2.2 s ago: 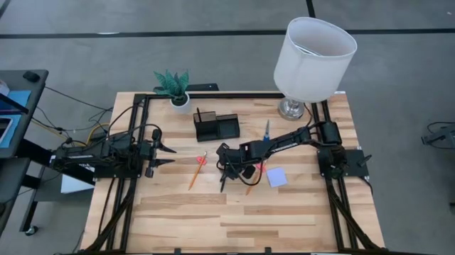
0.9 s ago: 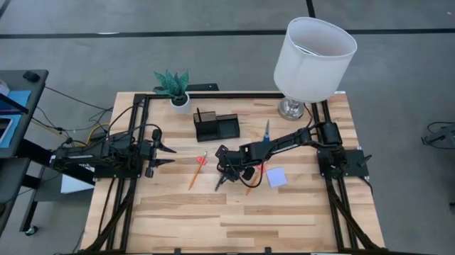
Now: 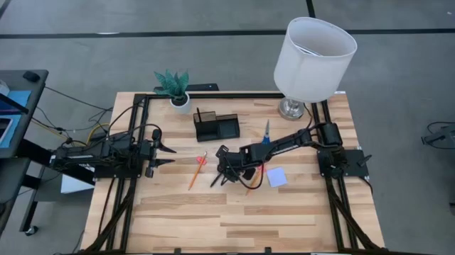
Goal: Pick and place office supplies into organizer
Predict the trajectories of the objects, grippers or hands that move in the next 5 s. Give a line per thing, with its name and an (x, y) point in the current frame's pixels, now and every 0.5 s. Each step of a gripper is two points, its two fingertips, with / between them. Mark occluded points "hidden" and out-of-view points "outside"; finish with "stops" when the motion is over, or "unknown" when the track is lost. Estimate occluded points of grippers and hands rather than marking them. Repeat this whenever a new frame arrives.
black pen: (218, 178) (219, 173) (221, 169) (221, 159) (217, 129) (213, 111) (210, 112) (208, 114) (206, 118) stops
robot's right gripper: (228, 164)/(227, 164) (230, 164)/(229, 163) (232, 155)/(231, 155) (232, 133)/(231, 132) (226, 103)/(226, 102) (228, 92)/(227, 92) (224, 95)/(223, 95) (223, 96)/(222, 96) (222, 101)/(221, 100) stops

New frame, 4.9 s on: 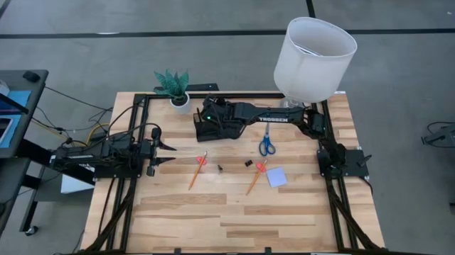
robot's left gripper: (177, 151)/(176, 158) (177, 151)/(176, 158) (177, 151)/(176, 158) (175, 138)/(176, 144) (175, 131)/(176, 135) (188, 144)/(190, 149) (196, 143)/(199, 148) (193, 145)/(198, 148) (209, 151)/(213, 155) stops
robot's right gripper: (222, 102)/(220, 100) (223, 97)/(217, 93) (234, 88)/(237, 80) (247, 133)/(249, 125) (266, 136)/(271, 130) (273, 136)/(277, 131) (278, 135)/(283, 130) (281, 137)/(286, 132) (284, 131)/(289, 127) stops

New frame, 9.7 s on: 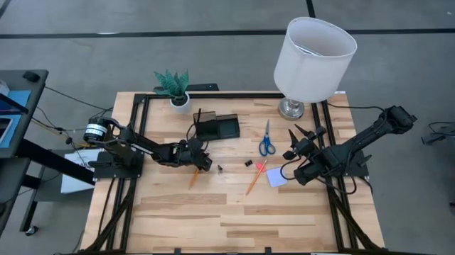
orange pencil: (198, 171) (197, 171) (196, 171) (193, 168) (193, 166) (198, 156) (205, 141) hidden hidden hidden (210, 115)
robot's left gripper: (204, 150)/(208, 154) (203, 151)/(208, 154) (204, 151)/(207, 154) (206, 153)/(206, 153) (206, 151)/(206, 151) (213, 147)/(214, 148) (228, 130)/(228, 130) (235, 110)/(235, 110) (226, 98)/(226, 98) (220, 101)/(221, 101) (224, 104)/(225, 104)

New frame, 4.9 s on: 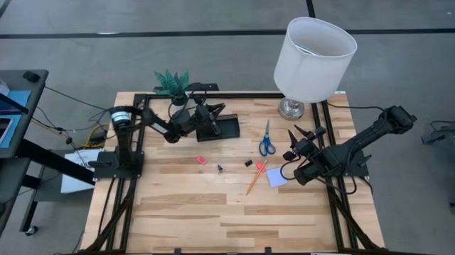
robot's left gripper: (225, 104)/(225, 105) (224, 106)/(225, 107) (224, 105)/(225, 107) (223, 104)/(226, 109) (224, 110)/(228, 117) (212, 122)/(215, 130) (211, 124)/(214, 132) (211, 123)/(214, 131) (206, 116)/(210, 124) stops
robot's right gripper: (288, 130)/(293, 126) (288, 130)/(293, 126) (288, 130)/(293, 126) (288, 131)/(293, 126) (287, 131)/(292, 127) (281, 140)/(285, 135) (282, 137)/(286, 133) (269, 153)/(270, 151) (268, 157)/(274, 150) (270, 163)/(272, 153) (269, 163)/(269, 157)

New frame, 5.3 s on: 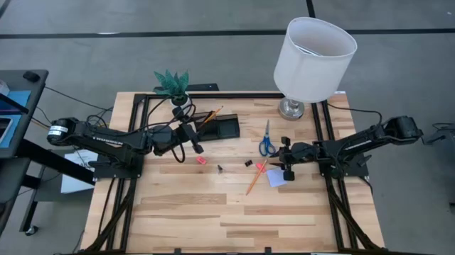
robot's right gripper: (269, 164)/(269, 158) (270, 161)/(269, 156) (272, 164)/(271, 159) (270, 154)/(269, 149) (269, 151)/(269, 146) (272, 153)/(270, 148) (281, 151)/(278, 146) (278, 155)/(275, 150) (273, 152)/(271, 147) (272, 155)/(270, 150) (272, 162)/(270, 157)

